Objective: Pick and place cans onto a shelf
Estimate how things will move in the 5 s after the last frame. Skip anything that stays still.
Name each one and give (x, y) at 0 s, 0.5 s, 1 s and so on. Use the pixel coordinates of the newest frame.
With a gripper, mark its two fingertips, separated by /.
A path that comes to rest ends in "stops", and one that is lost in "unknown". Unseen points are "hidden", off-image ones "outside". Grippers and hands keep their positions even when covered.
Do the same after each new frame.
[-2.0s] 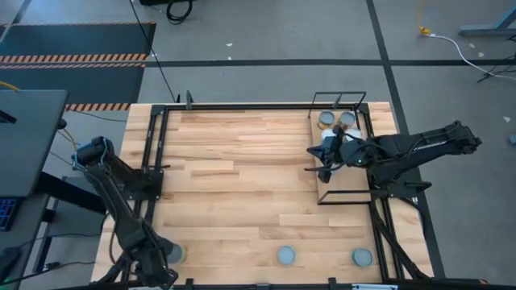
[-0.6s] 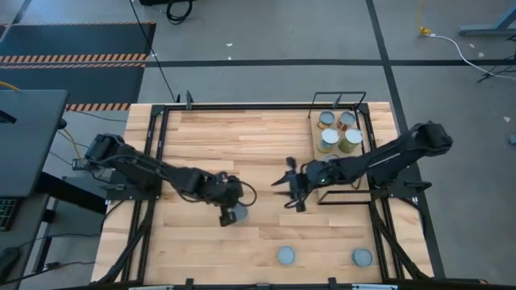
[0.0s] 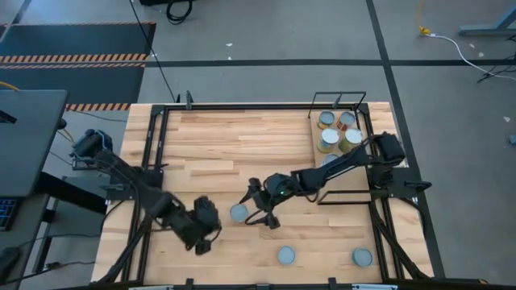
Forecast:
tin can with orange-green label: (239, 213) (239, 213) (241, 213) hidden hidden hidden (353, 152) (354, 156) (355, 161) hidden hidden
robot's right gripper: (248, 224)/(240, 203) (237, 224)/(229, 202) (242, 227)/(233, 209) (244, 228)/(235, 210) (239, 225)/(230, 207) (250, 214)/(244, 200) (322, 159)/(329, 143) (352, 162)/(361, 151) (349, 163)/(359, 153) (350, 166)/(360, 155) (347, 167)/(356, 155)

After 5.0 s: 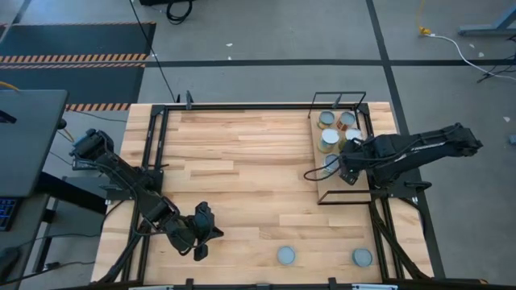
robot's right gripper: (347, 167)/(356, 155) (348, 168)/(359, 153) (354, 172)/(364, 157) (321, 173)/(326, 155) (287, 228)/(278, 206) (295, 269)/(279, 250) (292, 265)/(276, 248) (287, 268)/(272, 250) (288, 265)/(275, 248) (285, 265)/(271, 249) (283, 263)/(272, 250)

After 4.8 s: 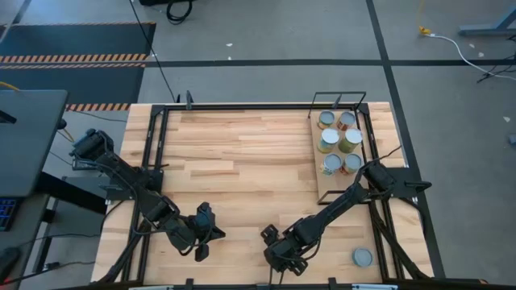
robot's right gripper: (283, 264)/(270, 250) (290, 234)/(282, 219) (322, 160)/(333, 148) (325, 169)/(340, 164) (326, 178)/(342, 175) (324, 186)/(339, 184) (322, 187)/(338, 185) (325, 189)/(341, 186) (323, 189)/(341, 187) (322, 178)/(340, 176) (295, 189)/(295, 169)

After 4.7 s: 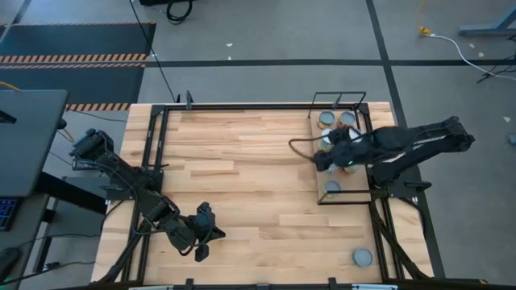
short tin can with teal label: (362, 257) hidden hidden hidden hidden hidden hidden hidden (345, 246) (349, 219) (354, 192)
robot's right gripper: (312, 161)/(327, 156) (304, 246)/(293, 221) (334, 278)/(318, 259) (363, 277)/(346, 256) (366, 267)/(356, 242) (366, 270)/(362, 246) (366, 271)/(361, 247) (362, 263)/(360, 246) (343, 253)/(340, 235) (327, 172)/(335, 165) (349, 174)/(363, 168)

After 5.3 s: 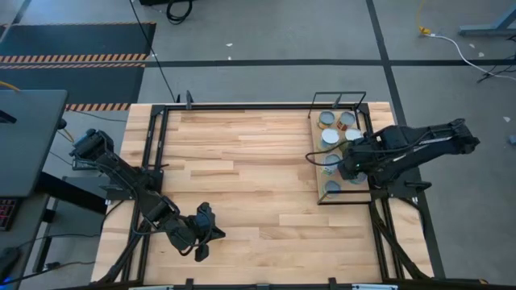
robot's right gripper: (349, 177)/(364, 173) (345, 180)/(360, 178) (350, 186)/(366, 184) (345, 183)/(361, 181) (345, 184)/(362, 182) (344, 184)/(363, 182) (344, 185)/(360, 183) (348, 160)/(349, 160) (356, 158)/(356, 158) (329, 149)/(329, 149) (316, 191)/(316, 191)

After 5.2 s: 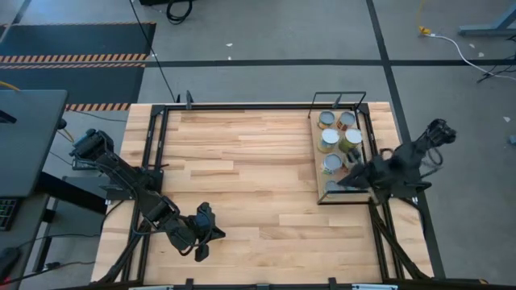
robot's left gripper: (225, 235)/(225, 236) (241, 222)/(241, 224) (243, 170)/(242, 171) (210, 161)/(210, 162) (205, 166)/(205, 168) (205, 165)/(204, 166) (206, 166)/(205, 167) (211, 169)/(211, 171) (208, 177)/(207, 178) stops
robot's right gripper: (336, 185)/(336, 185) (339, 180)/(339, 179) (341, 174)/(341, 174) (329, 161)/(329, 159) (332, 169)/(332, 169) (325, 157)/(325, 157) (322, 156)/(322, 155) (322, 150)/(322, 149) stops

